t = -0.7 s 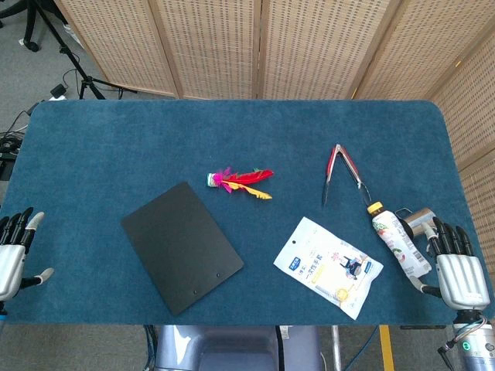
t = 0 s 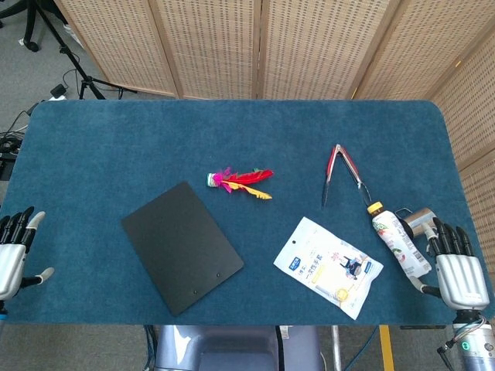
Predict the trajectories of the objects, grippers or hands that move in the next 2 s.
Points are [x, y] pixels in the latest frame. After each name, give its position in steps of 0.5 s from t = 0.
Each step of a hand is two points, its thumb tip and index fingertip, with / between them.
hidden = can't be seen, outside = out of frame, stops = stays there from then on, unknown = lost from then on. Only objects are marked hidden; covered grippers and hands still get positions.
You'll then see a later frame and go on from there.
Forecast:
right robot hand: [410, 276]/[423, 223] [409, 278]/[422, 224] [407, 277]/[414, 226] [398, 274]/[386, 239] [379, 289]/[364, 258]

